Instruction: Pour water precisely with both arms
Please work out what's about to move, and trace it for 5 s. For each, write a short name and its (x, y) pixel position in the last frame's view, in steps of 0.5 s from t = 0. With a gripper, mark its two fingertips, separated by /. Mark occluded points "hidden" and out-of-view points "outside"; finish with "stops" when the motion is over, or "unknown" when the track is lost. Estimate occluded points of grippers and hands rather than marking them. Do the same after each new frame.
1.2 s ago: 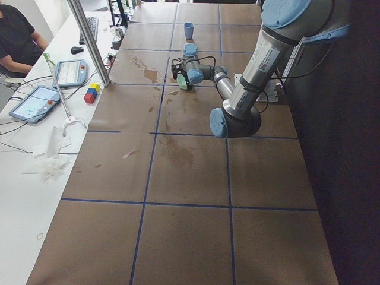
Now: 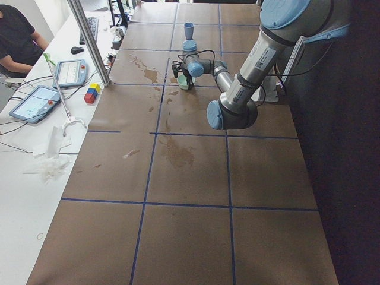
light green bowl: (186, 82) (186, 82) (187, 82) (189, 83) (187, 89) (186, 95) (185, 101) hidden hidden hidden hidden
robot's left gripper: (190, 90)/(189, 86) (190, 90)/(189, 87) (190, 89)/(190, 88) (191, 90)/(191, 90) (191, 93)/(191, 93) (189, 100)/(189, 99) (187, 109)/(187, 108) (188, 124)/(188, 123) (186, 143)/(186, 143) (183, 159)/(183, 158) (183, 167)/(183, 166)

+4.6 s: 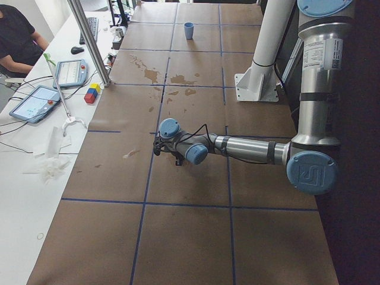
robot's left gripper: (183, 160)/(183, 160) (183, 167)/(183, 167) (183, 170)/(183, 168) (181, 173)/(182, 159) (166, 165)/(169, 147) (158, 180)/(164, 160) (164, 199)/(168, 177) (167, 204)/(172, 183) (170, 205)/(175, 183) (176, 203)/(181, 181) (178, 200)/(182, 179)
robot's right gripper: outside outside outside outside outside outside outside (197, 2)/outside (200, 2)/outside stops

